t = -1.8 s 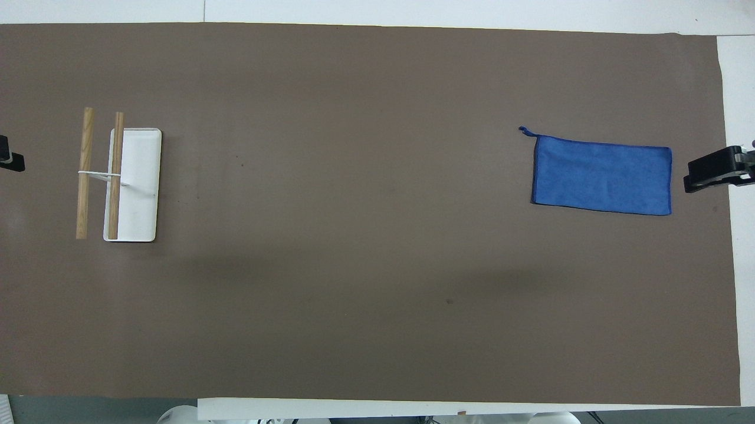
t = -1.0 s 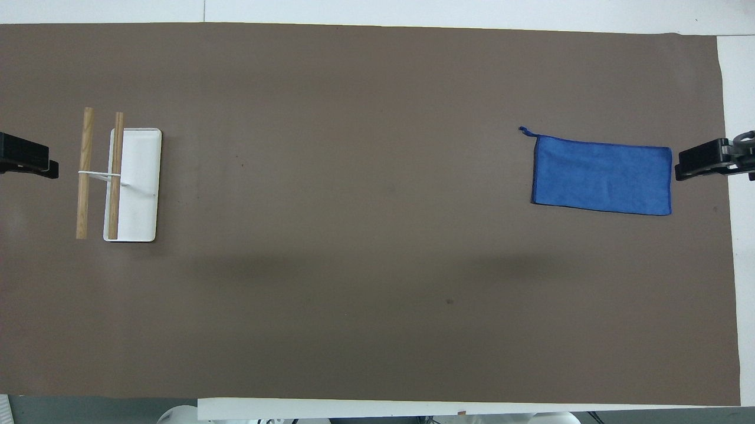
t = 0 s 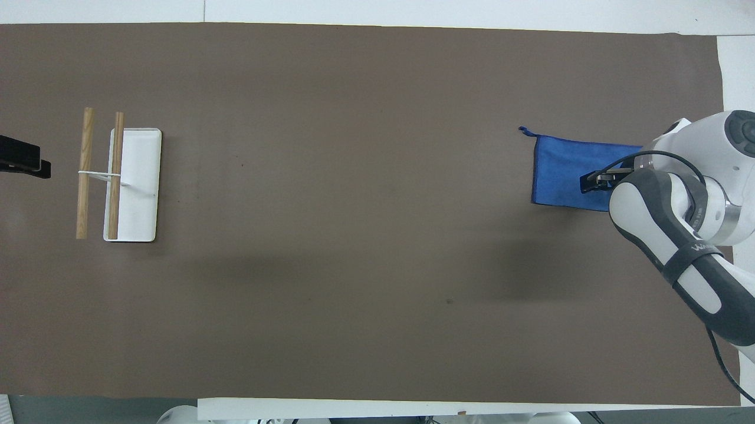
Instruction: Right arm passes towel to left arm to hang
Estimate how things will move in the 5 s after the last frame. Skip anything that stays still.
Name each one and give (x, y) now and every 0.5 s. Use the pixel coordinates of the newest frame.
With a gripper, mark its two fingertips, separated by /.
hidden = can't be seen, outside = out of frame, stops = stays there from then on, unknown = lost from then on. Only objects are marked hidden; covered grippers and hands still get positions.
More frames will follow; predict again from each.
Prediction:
blue towel: (602, 175) (602, 175) (602, 176) (600, 178) (573, 174) (486, 165) (379, 178) (331, 183) (302, 187) stops
robot's left gripper: (43, 170)/outside (40, 171)/outside (36, 170)/outside (30, 173)/outside (31, 174)/outside (45, 176)/outside (130, 146)/(81, 184) (228, 151)/(193, 198) (263, 148)/(234, 195) (273, 153)/(257, 181) (266, 166)/(266, 167)
robot's right gripper: (620, 187)/(582, 188) (619, 191)/(584, 193) (617, 195)/(584, 197) (606, 196)/(594, 197) (592, 190)/(590, 191) (501, 165)/(498, 164) (393, 165)/(391, 162) (326, 165)/(325, 162) (310, 172)/(309, 169) stops

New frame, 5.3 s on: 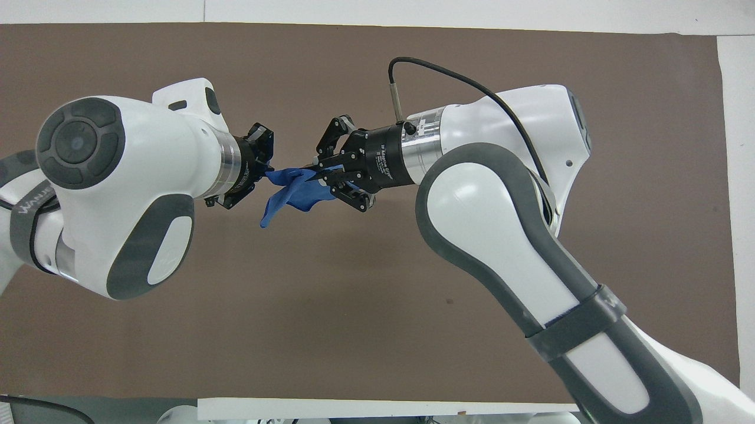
blue towel: (297, 191) (267, 185) (262, 175) (159, 152) (111, 153) (93, 149) (93, 149) (97, 152) (106, 153) (117, 152) (117, 152)
robot's left gripper: (266, 166)/(266, 167) (255, 157)/(254, 158) (193, 137)/(192, 138) (105, 120)/(104, 121) (34, 112)/(33, 113) (12, 118)/(11, 119) outside outside (9, 169)/(5, 171) (23, 179)/outside (38, 196)/outside
robot's right gripper: (307, 176)/(305, 171) (372, 186)/(342, 155) (534, 151)/(486, 143) (644, 143)/(584, 140) (729, 154)/(657, 151) (735, 162)/(661, 159) (744, 165)/(671, 160) (748, 165)/(675, 161) (746, 166)/(673, 163) (752, 165)/(680, 165) (754, 164)/(682, 165)

